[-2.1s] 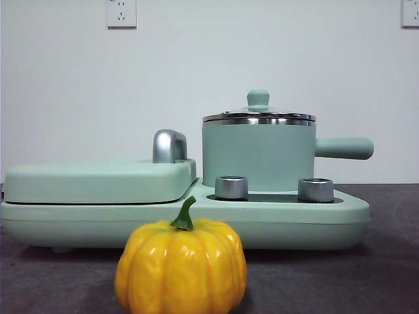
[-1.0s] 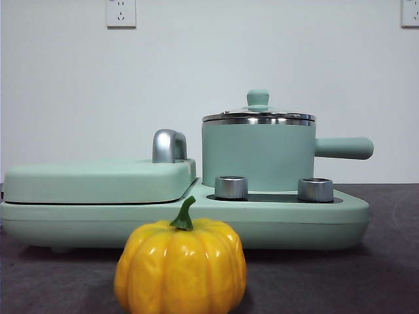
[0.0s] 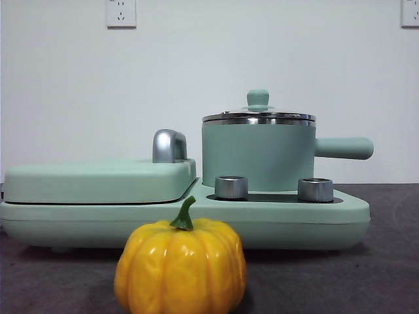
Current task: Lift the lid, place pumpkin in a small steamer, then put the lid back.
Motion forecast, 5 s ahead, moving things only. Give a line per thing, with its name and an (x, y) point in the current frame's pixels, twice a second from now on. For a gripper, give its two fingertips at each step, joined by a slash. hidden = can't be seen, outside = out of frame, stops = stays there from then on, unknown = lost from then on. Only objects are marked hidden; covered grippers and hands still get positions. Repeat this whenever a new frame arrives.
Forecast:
left gripper: outside outside (62, 14)/(65, 9) (64, 17)/(74, 10) (78, 14)/(94, 6) (125, 19)/(142, 11) (181, 46)/(199, 33) (220, 60)/(241, 49) (246, 75)/(267, 65) (252, 91)/(273, 83) (257, 102)/(272, 96)
right gripper: outside outside (349, 10)/(353, 14) (342, 14)/(351, 20) (336, 19)/(351, 25) (334, 17)/(351, 23) (331, 12)/(348, 18) stops

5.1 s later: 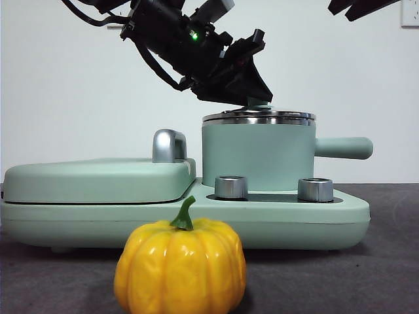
glass lid with green knob: (259, 111) (258, 101) (238, 67) (174, 35) (106, 40) (60, 41) (45, 34) (41, 35) (41, 35) (40, 34) (42, 31)
small orange pumpkin: (181, 266) (181, 266) (181, 266) (181, 266) (181, 266) (181, 266) (181, 266) (181, 266) (180, 267) (196, 242) (256, 146)
left gripper: (258, 104)/(271, 98) (257, 92)/(271, 86) (237, 52)/(252, 46) (173, 17)/(191, 12) (107, 23)/(127, 16) (62, 25)/(82, 18) (47, 18)/(67, 12) (44, 19)/(64, 12) (44, 19)/(64, 13) (43, 18)/(64, 12) (45, 15)/(65, 9)
right gripper: (331, 12)/(348, 18) (331, 12)/(348, 18) (331, 12)/(348, 18) (331, 12)/(348, 18) (319, 6)/(334, 15) (283, 19)/(297, 33) (222, 85)/(237, 98) (188, 172)/(207, 165) (177, 249)/(198, 224) (189, 248)/(210, 224) (246, 132)/(269, 124)

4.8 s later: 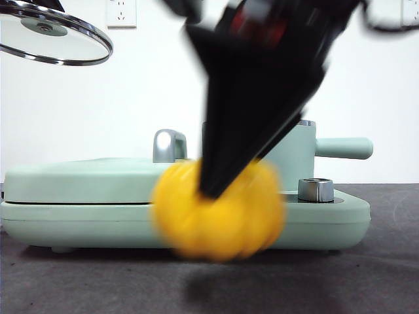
glass lid with green knob: (41, 33) (44, 29) (46, 28) (46, 28) (46, 28) (46, 28) (46, 28) (62, 30) (117, 44) (191, 66) (233, 87)
small orange pumpkin: (218, 207) (302, 70) (298, 33) (261, 65) hidden hidden hidden hidden hidden hidden hidden
left gripper: (44, 17)/(64, 10) (47, 13)/(66, 7) (48, 12)/(67, 6) (48, 12)/(67, 6) (48, 12)/(67, 6) (48, 12)/(67, 6) (48, 12)/(67, 6) (64, 12)/(83, 6) (120, 27)/(137, 22) (191, 52)/(206, 46) (231, 75)/(245, 68)
right gripper: (208, 195)/(228, 183) (292, 54)/(319, 51) (283, 21)/(319, 19) (239, 78)/(279, 75) (234, 136)/(270, 135) (229, 161)/(266, 160) (234, 106)/(273, 109) (303, 66)/(347, 71) (409, 23)/(418, 31) outside outside

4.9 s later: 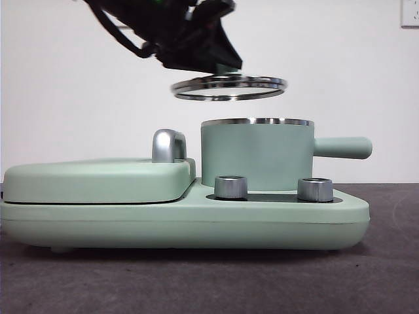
glass lid with green knob: (229, 84) (247, 99) (255, 108) (257, 111) stops
left gripper: (228, 72)/(242, 65) (245, 88)/(258, 81) (254, 98)/(267, 92) (257, 103)/(269, 97) (258, 104)/(271, 99) (227, 82)/(250, 71) (93, 57)/(120, 41) (28, 34)/(42, 25) (30, 31)/(36, 26) (20, 10)/(26, 5) outside
right gripper: outside outside outside outside outside outside (341, 37)/(385, 49) (312, 62)/(337, 66) (318, 58)/(323, 60) stops

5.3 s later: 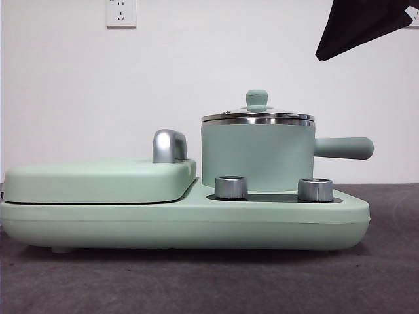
right gripper: (318, 58)/(323, 60) (318, 58)/(323, 60) (318, 58)/(323, 60) (318, 58)/(323, 60) (318, 58)/(323, 60) (370, 57)/(375, 59) outside outside outside outside outside

